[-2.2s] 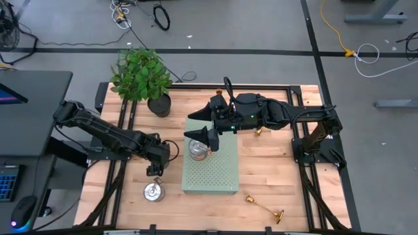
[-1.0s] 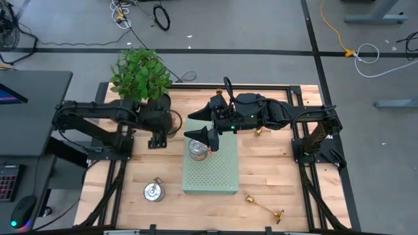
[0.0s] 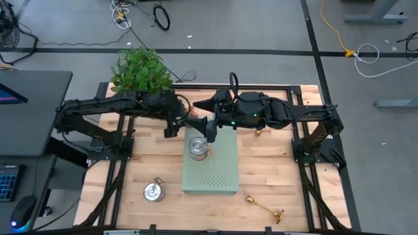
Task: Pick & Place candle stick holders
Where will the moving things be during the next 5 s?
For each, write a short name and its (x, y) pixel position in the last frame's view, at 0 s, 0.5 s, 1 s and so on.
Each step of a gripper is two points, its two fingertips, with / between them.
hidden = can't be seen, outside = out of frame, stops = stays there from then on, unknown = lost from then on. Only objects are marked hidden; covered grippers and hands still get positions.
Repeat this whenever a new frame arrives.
glass jar with clasp lid: (187, 119) (193, 121) (195, 125) stops
robot's left gripper: (184, 107)/(186, 125) (193, 111)/(194, 128) (195, 116)/(196, 133) (198, 115)/(198, 133) (197, 116)/(199, 133) (192, 115)/(194, 132) (169, 135)/(164, 153) (156, 164)/(147, 183) (160, 184)/(153, 202) (155, 183)/(146, 201) (155, 187)/(146, 205)

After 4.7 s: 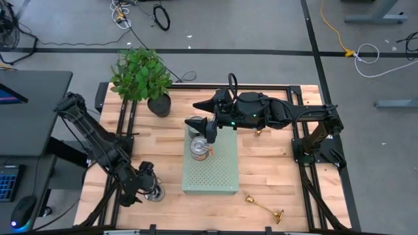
glass jar with clasp lid: (154, 192) (154, 192) (154, 192) (154, 192) (154, 192) (154, 192) (154, 192) (154, 192) (157, 192) (161, 191) (170, 183)
robot's left gripper: (152, 185)/(142, 203) (157, 186)/(147, 204) (160, 186)/(150, 204) (160, 186)/(150, 204) (160, 185)/(150, 204) (157, 184)/(147, 202) (158, 184)/(149, 202) (160, 184)/(151, 201) (162, 185)/(153, 202) (162, 182)/(153, 200) (170, 170)/(163, 190)

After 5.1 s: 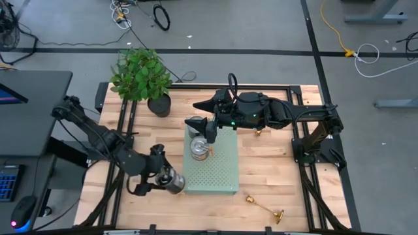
glass jar with clasp lid: (172, 181) (186, 176) (193, 175) (196, 175) stops
robot's left gripper: (172, 169)/(166, 189) (187, 163)/(182, 183) (195, 164)/(192, 184) (196, 163)/(193, 182) (196, 163)/(193, 183) (197, 164)/(193, 184) (198, 161)/(194, 182) (191, 152)/(187, 174) (159, 130)/(154, 152) (154, 133)/(151, 152) (162, 131)/(160, 148)

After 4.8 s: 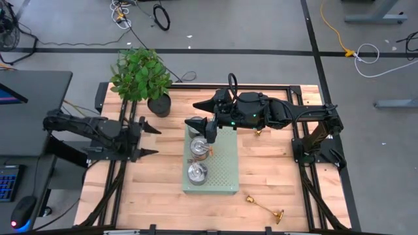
robot's right gripper: (185, 121)/(193, 106) (185, 121)/(193, 106) (185, 121)/(193, 106) (192, 118)/(202, 101) (204, 118)/(212, 101) (225, 105)/(233, 89) (217, 106)/(226, 93) (213, 104)/(222, 92) (216, 100)/(221, 94) (218, 97)/(218, 97) (217, 103)/(220, 100)

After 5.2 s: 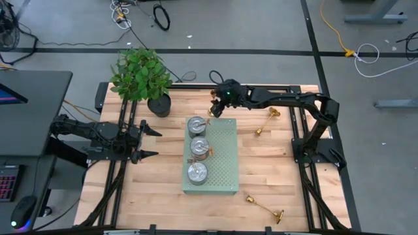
gold candlestick holder: (213, 104) (214, 104) (216, 106) (223, 92) (227, 102) (224, 121) (222, 124) stops
robot's right gripper: (212, 102)/(216, 96) (206, 103)/(212, 96) (209, 99)/(209, 99) (217, 82)/(217, 81) (227, 92)/(227, 92) (222, 112)/(223, 112) (220, 116)/(221, 115) (220, 119)/(222, 116) (220, 122)/(228, 112) (247, 130)/(254, 118) (264, 125)/(271, 113)

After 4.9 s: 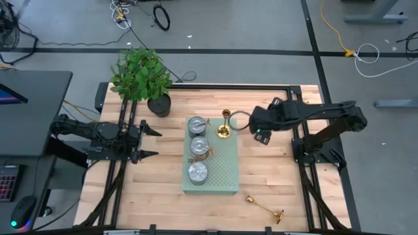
gold candlestick holder: hidden (268, 121) (268, 121) hidden hidden hidden hidden (272, 113) (262, 109) (253, 137) (237, 153)
robot's right gripper: (262, 127)/(268, 115) (278, 126)/(282, 113) (274, 123)/(271, 112) (272, 129)/(268, 118) (267, 129)/(263, 119) (267, 126)/(265, 121) (271, 124)/(271, 124) (267, 104)/(267, 104) (261, 96)/(261, 96) (246, 133)/(246, 133) (232, 150)/(232, 150)

